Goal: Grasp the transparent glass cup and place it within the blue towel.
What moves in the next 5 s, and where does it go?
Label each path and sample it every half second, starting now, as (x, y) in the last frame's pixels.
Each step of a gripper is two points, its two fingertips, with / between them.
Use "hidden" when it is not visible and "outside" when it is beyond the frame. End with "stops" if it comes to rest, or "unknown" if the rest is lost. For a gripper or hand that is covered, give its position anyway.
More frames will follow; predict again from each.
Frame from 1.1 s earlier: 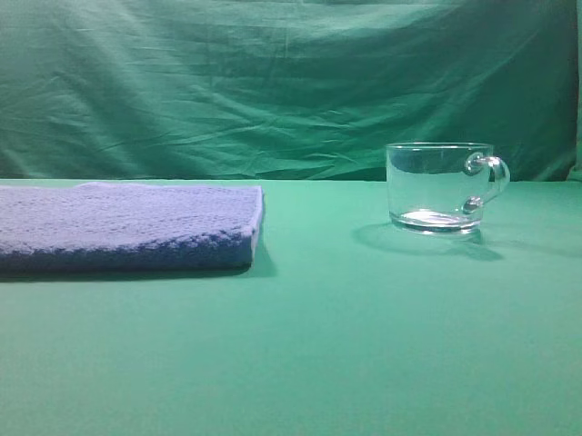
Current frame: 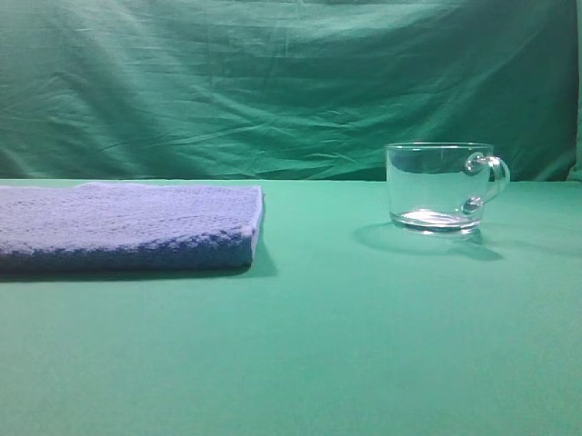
transparent glass cup: (442, 187) (442, 187) (442, 187) (442, 187) (441, 184) (437, 175) (434, 167) (333, 122) (166, 53) (141, 171) (141, 171)
black robot gripper: outside outside outside outside outside outside (472, 162)/(498, 158) (366, 123)/(389, 122) (188, 58)/(206, 62) (173, 167)/(197, 164) (210, 26)/(231, 28)

